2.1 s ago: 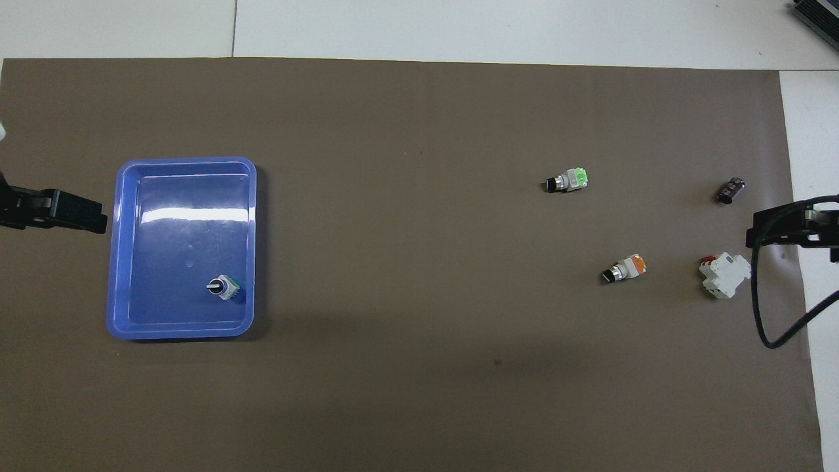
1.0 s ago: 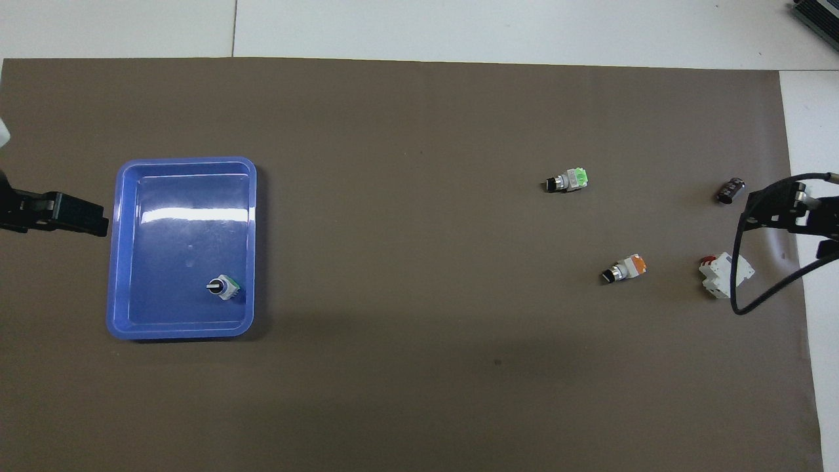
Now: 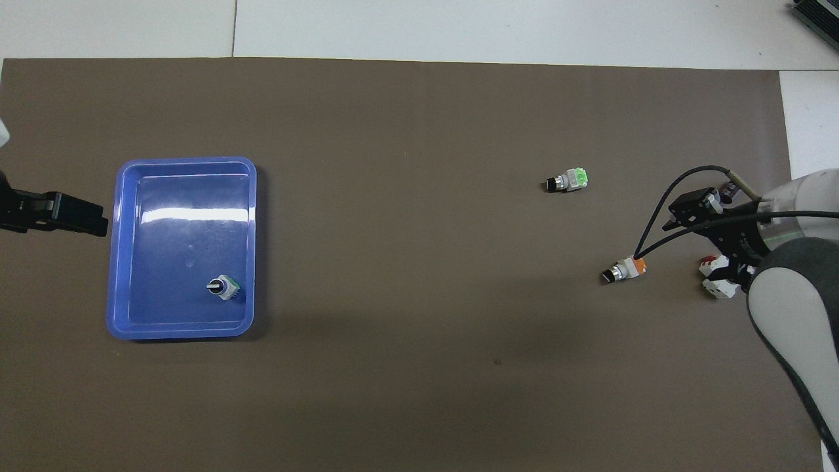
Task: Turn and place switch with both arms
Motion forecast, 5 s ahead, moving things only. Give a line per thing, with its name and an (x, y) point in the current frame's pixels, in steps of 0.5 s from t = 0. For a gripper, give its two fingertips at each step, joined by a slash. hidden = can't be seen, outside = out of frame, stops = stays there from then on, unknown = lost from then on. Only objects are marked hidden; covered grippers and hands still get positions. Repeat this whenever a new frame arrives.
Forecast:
selector switch with orange base: (624, 269) (624, 269) (624, 269) (624, 269) (629, 275) (599, 269) (508, 244) (420, 221) (358, 213) (326, 216) (323, 216)
robot's left gripper: (99, 227)/(25, 224) (99, 227)/(24, 224) (99, 227)/(25, 224) (101, 229)/(28, 226) (102, 229)/(28, 226) (102, 230)/(29, 226) (101, 230)/(28, 227) (118, 230)/(44, 230) (200, 220)/(140, 251) (238, 186)/(196, 245) (289, 184)/(258, 232)
robot's right gripper: (694, 271)/(656, 226) (649, 276)/(618, 236) (649, 289)/(619, 251) (647, 293)/(618, 256) (632, 291)/(612, 263) (604, 285)/(592, 267) (490, 253)/(486, 230) (398, 238)/(397, 211) (330, 234)/(333, 202) (310, 235)/(315, 204) (307, 236)/(311, 204)

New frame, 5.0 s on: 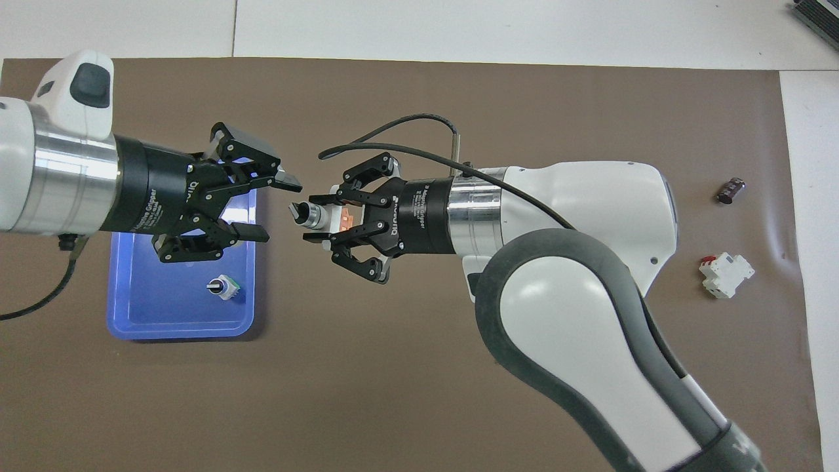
selector switch with orange base: (323, 216) (323, 216) (322, 217) (321, 218) (321, 217) (323, 215) (321, 217) (316, 221) (311, 225) stops
robot's left gripper: (288, 184)/(257, 232) (308, 197)/(289, 224) (303, 206)/(290, 224) (298, 212)/(293, 219) (299, 207)/(292, 216) (298, 206)/(294, 212) (299, 208)/(293, 211) (292, 214)/(287, 214) (287, 221)/(283, 218) (285, 225)/(281, 219) (283, 227)/(279, 221)
robot's right gripper: (307, 236)/(311, 204) (307, 235)/(311, 203) (306, 236)/(311, 204) (305, 237)/(310, 205) (306, 235)/(311, 203) (307, 234)/(312, 202) (306, 235)/(311, 203) (299, 239)/(304, 208) (295, 244)/(300, 213) stops

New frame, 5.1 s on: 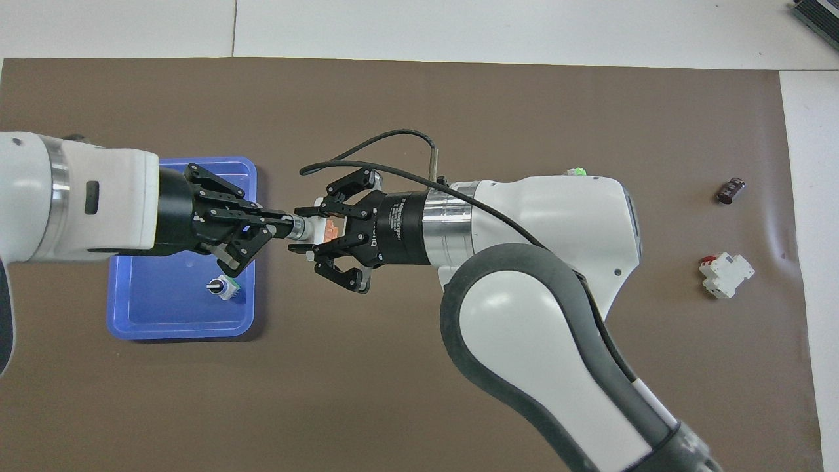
selector switch with orange base: (307, 228) (254, 222) (209, 230) (163, 247) (161, 269) (169, 276) (176, 283) (184, 283) stops
robot's left gripper: (283, 227)/(279, 221) (237, 217)/(234, 212) (199, 228)/(195, 223) (148, 247)/(143, 243) (153, 269)/(149, 265) (164, 282)/(160, 279) (165, 283)/(161, 280) (175, 284)/(153, 269) (174, 282)/(128, 261) (151, 251)/(92, 235) (99, 225)/(30, 208)
robot's right gripper: (292, 247)/(297, 216) (324, 247)/(337, 169) (425, 232)/(422, 160) (569, 216)/(532, 168) (680, 201)/(627, 176) (789, 207)/(723, 189) (800, 242)/(731, 226) (799, 256)/(726, 242) (813, 245)/(738, 232) stops

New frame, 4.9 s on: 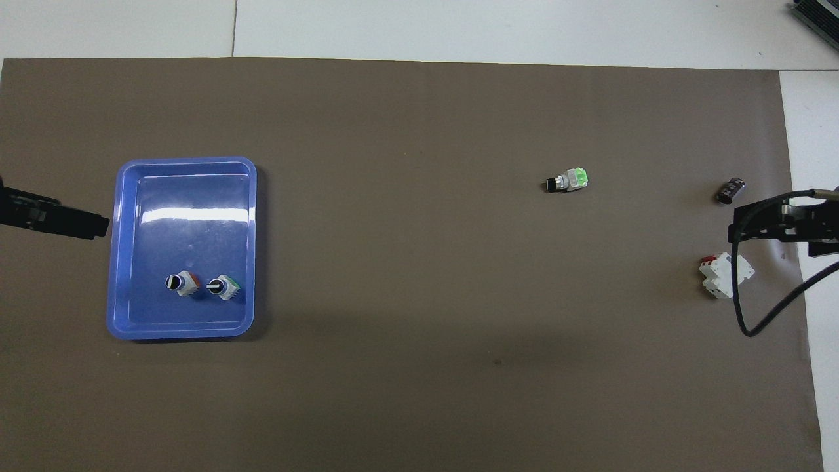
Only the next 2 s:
robot's left gripper: (103, 226)/(35, 209) (97, 226)/(23, 213) (93, 241)/(15, 232) (74, 252)/outside (70, 250)/outside

